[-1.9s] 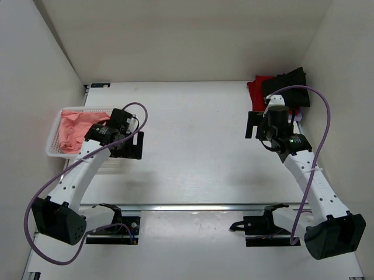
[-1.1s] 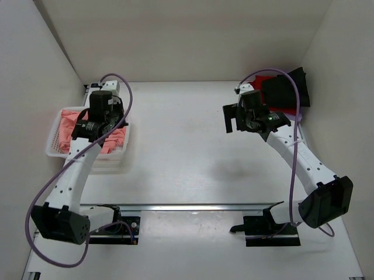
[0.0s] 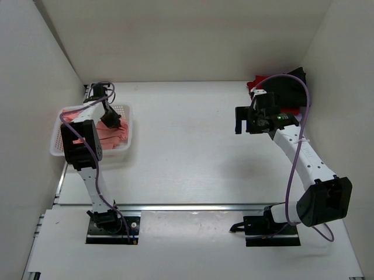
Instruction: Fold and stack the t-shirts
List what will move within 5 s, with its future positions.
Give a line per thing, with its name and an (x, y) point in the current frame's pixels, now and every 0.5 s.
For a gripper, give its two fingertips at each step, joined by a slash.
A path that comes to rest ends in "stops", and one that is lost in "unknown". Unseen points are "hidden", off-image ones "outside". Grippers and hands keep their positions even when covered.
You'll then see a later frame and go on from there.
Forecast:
pink t-shirt: (95, 130) (144, 80) (179, 108) (194, 108) (223, 118) (220, 120) (214, 117) (205, 114) (202, 114) (203, 114) (234, 110)
robot's left gripper: (119, 126)/(119, 126) (149, 35)/(149, 35) (206, 65)/(206, 65) (227, 71)/(227, 71) (230, 67)/(230, 67) (228, 69)/(228, 69) (219, 68)/(219, 68) (210, 61)/(210, 61) (212, 65)/(212, 65) (211, 67)/(211, 67) (226, 71)/(226, 71)
robot's right gripper: (236, 129)/(257, 128) (243, 124)/(265, 125) (253, 127)/(275, 130) (254, 127)/(276, 131) (224, 132)/(240, 127) (208, 133)/(211, 131) (258, 107)/(259, 107) (312, 69)/(314, 69) (213, 133)/(229, 128) (204, 120)/(216, 117) (267, 101)/(269, 101)

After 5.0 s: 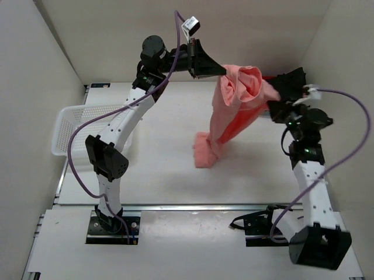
pink t-shirt: (234, 110) (224, 115) (214, 123) (212, 125) (212, 125) (212, 125) (220, 127) (221, 127) (221, 127) (222, 125) (217, 116)
robot's left gripper: (226, 71)/(226, 71) (181, 84)/(181, 83) (147, 106)/(152, 99) (170, 105)/(176, 102) (170, 108)/(176, 104) (171, 114)/(176, 111) (160, 107)/(167, 103) (155, 112)/(164, 108) (156, 114)/(163, 110) (167, 110)/(167, 110) (154, 86)/(154, 86)
robot's right gripper: (268, 101)/(269, 101) (269, 70)/(270, 70) (242, 101)/(257, 102) (254, 135)/(270, 138) (251, 147)/(268, 150) (262, 132)/(264, 132) (282, 125)/(292, 128) (268, 152)/(278, 156) (260, 159)/(272, 165) (262, 158)/(264, 159) (283, 127)/(285, 128)

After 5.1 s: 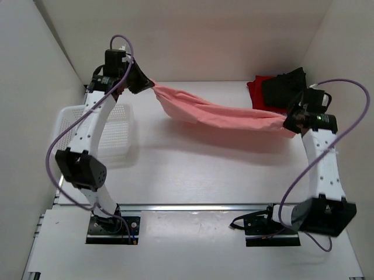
pink t-shirt: (216, 113) (213, 141) (212, 152) (212, 153) (212, 153) (212, 153) (211, 152) (201, 145) (198, 143) (200, 140) (205, 108)
robot's left gripper: (153, 84)/(153, 84) (152, 79)/(152, 79) (164, 118)/(170, 113) (155, 134)/(162, 131) (149, 143)/(157, 140) (153, 142)/(153, 142) (156, 119)/(156, 119) (152, 85)/(152, 85) (152, 84)/(152, 84) (150, 83)/(150, 83) (144, 53)/(144, 53)
robot's right gripper: (286, 125)/(288, 126) (288, 128)/(290, 129) (271, 137)/(276, 140) (272, 136)/(277, 139) (269, 140)/(274, 143) (268, 140)/(273, 143) (273, 145)/(280, 149) (271, 147)/(276, 151) (265, 131)/(272, 138) (261, 122)/(262, 123) (282, 69)/(283, 70)

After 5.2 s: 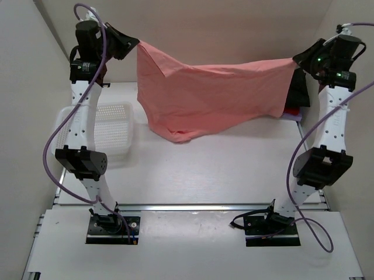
pink t-shirt: (207, 93) (210, 104) (213, 121) (212, 77) (216, 97) (207, 136) (207, 140) stops
robot's left gripper: (137, 40)/(137, 40) (124, 45)/(124, 45) (139, 29)/(139, 29) (143, 27)/(143, 27) (151, 95)/(151, 95) (157, 158)/(157, 158) (156, 162)/(156, 162) (154, 157)/(154, 157) stops
robot's right gripper: (295, 57)/(296, 58) (302, 76)/(303, 76) (300, 61)/(301, 62) (296, 48)/(297, 49) (284, 103)/(285, 104) (269, 166)/(273, 169) (266, 182)/(275, 189) (266, 188)/(268, 189) (261, 188)/(269, 196) (267, 193)/(268, 194) (265, 188)/(270, 199)

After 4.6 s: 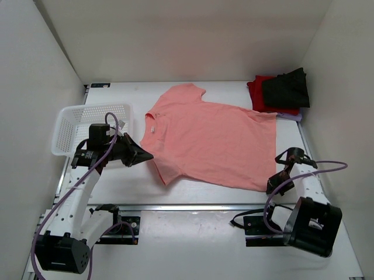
pink t-shirt: (207, 140) (207, 140) (208, 141) (209, 141) (209, 137) (209, 132) (209, 131) (208, 132) (208, 134) (209, 139) (213, 145)
robot's left gripper: (152, 156)/(152, 156) (153, 155)/(153, 155) (150, 155)/(150, 155) (147, 152)/(147, 152) (149, 130)/(149, 130) (152, 112)/(152, 112) (151, 109)/(152, 107) (164, 107)/(164, 107) (176, 146)/(176, 146) (173, 170)/(173, 170) (179, 123)/(181, 122)
robot's right gripper: (269, 192)/(269, 193) (265, 189)/(269, 199) (268, 191)/(269, 192) (272, 188)/(273, 190) (272, 183)/(273, 184) (275, 164)/(275, 165) (272, 148)/(275, 152) (267, 140)/(268, 142) (254, 155)/(256, 156) (259, 161)/(260, 162) (266, 158)/(269, 160)

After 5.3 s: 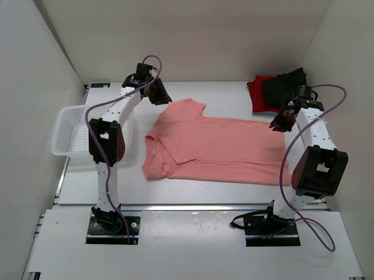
pink t-shirt: (213, 145) (213, 145) (213, 145) (213, 145) (213, 145) (213, 145) (213, 147) (213, 155) (213, 158) stops
robot's left gripper: (169, 103)/(172, 101) (163, 109)/(171, 107) (164, 106)/(171, 104) (173, 109)/(173, 109) (172, 110)/(172, 110) (171, 108)/(171, 108) (169, 107)/(169, 107) (162, 130)/(162, 130) (158, 143)/(158, 143) (154, 150)/(156, 149) (168, 148)/(168, 148)
robot's right gripper: (271, 127)/(274, 129) (274, 129)/(277, 131) (273, 128)/(276, 131) (278, 131)/(283, 135) (279, 121)/(286, 127) (282, 120)/(283, 120) (287, 122)/(288, 123) (287, 134)/(288, 135) (286, 150)/(287, 150) (286, 157)/(292, 161) (271, 136)/(274, 138)

